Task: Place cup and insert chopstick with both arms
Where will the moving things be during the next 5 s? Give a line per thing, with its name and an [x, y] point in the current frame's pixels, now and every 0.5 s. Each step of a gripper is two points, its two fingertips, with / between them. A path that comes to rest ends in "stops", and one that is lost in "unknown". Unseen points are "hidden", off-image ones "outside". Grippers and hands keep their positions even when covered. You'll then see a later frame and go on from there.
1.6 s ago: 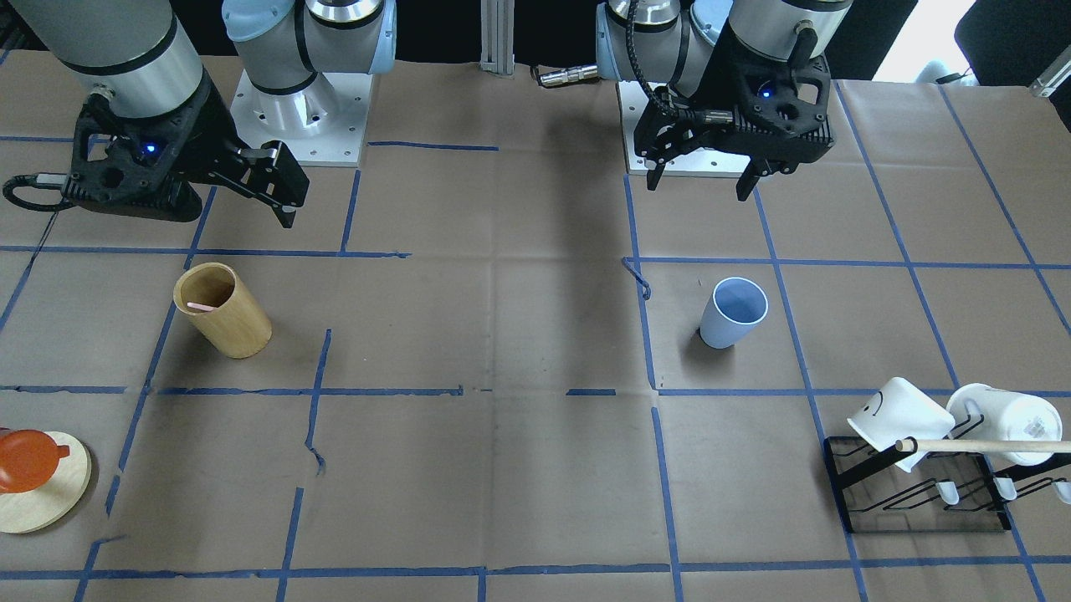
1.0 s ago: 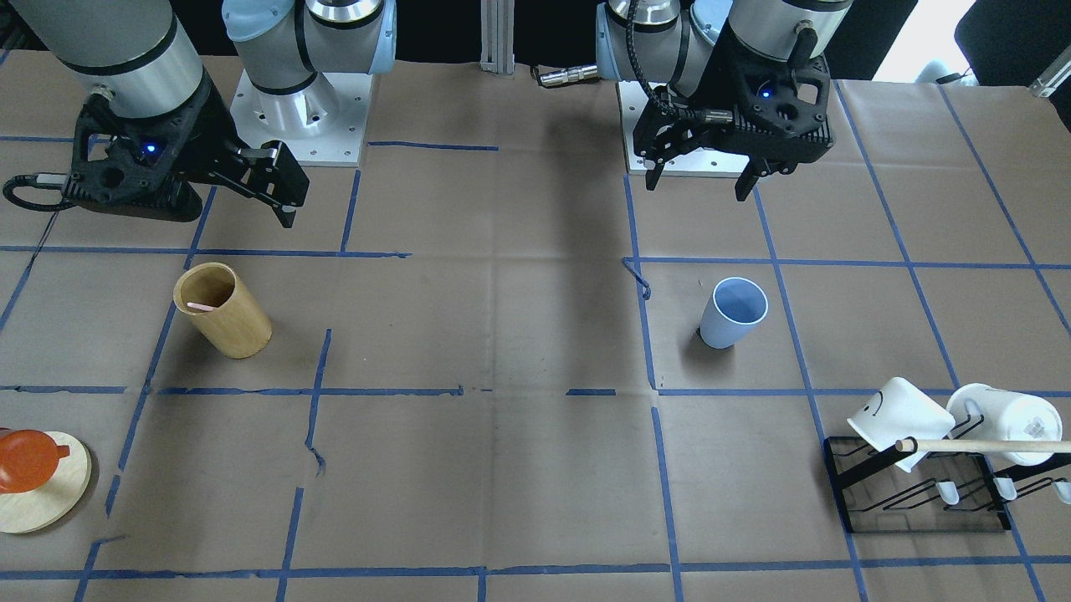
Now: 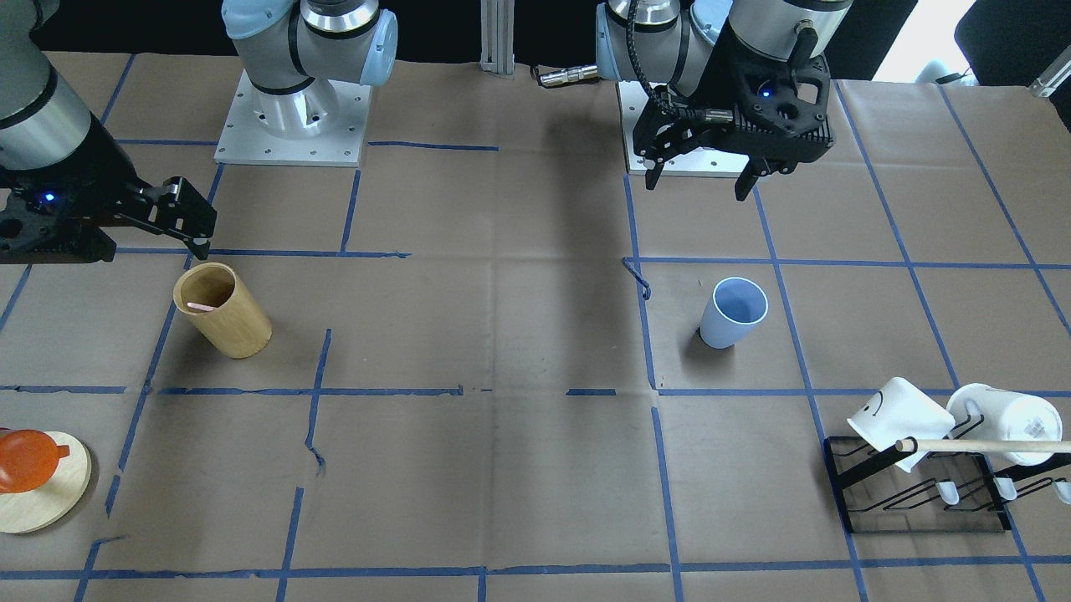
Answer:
light blue cup: [733, 313] [733, 313] [733, 313] [733, 313] [733, 313] [733, 313] [733, 313] [731, 317] [669, 328] [583, 340] [532, 353]
pink chopstick: [216, 313] [216, 313] [216, 313] hidden hidden hidden [187, 227] [224, 225] [245, 223] [253, 221] [256, 221]
robot's left gripper: [733, 196]/[652, 185] [734, 195]/[653, 185] [736, 190]/[655, 180] [764, 201]/[686, 195] [778, 247]/[711, 238] [755, 290]/[695, 284] [732, 311]/[695, 307] [714, 313]/[711, 312] [657, 320]/[654, 320] [528, 337]/[524, 337] [474, 364]/[471, 365]
robot's right gripper: [204, 257]/[117, 258] [222, 293]/[142, 296] [236, 299]/[160, 301] [228, 306]/[167, 308] [198, 316]/[190, 316] [170, 310]/[164, 311] [138, 256]/[131, 256] [183, 244]/[176, 244] [208, 246]/[201, 245] stops

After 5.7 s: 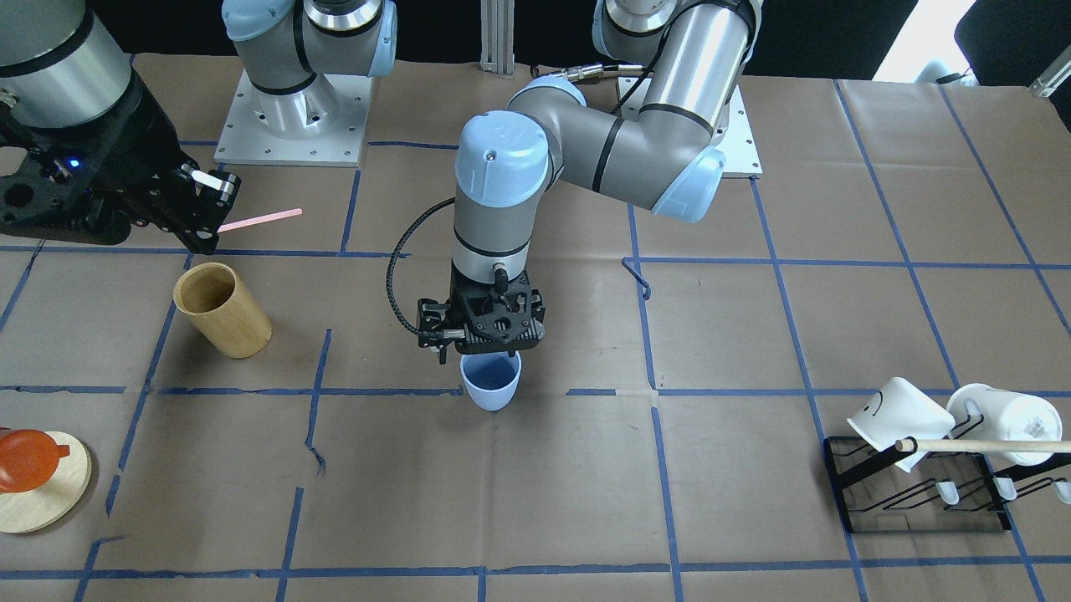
pink chopstick: [256, 221] [256, 221] [263, 223] [271, 226] hidden hidden hidden hidden hidden [487, 388] [487, 388]
robot's left gripper: [503, 353]/[449, 358] [615, 276]/[541, 274] [723, 212]/[645, 197] [745, 192]/[667, 186] [742, 188]/[664, 185] stops
robot's right gripper: [213, 247]/[207, 246] [213, 247]/[207, 246] [213, 246]/[206, 246] [268, 267]/[261, 266] [346, 327]/[340, 326] [431, 383]/[425, 382] [464, 405]/[458, 405] [489, 400]/[471, 399] [500, 391]/[423, 389] [369, 329]/[272, 326] [286, 242]/[193, 237]

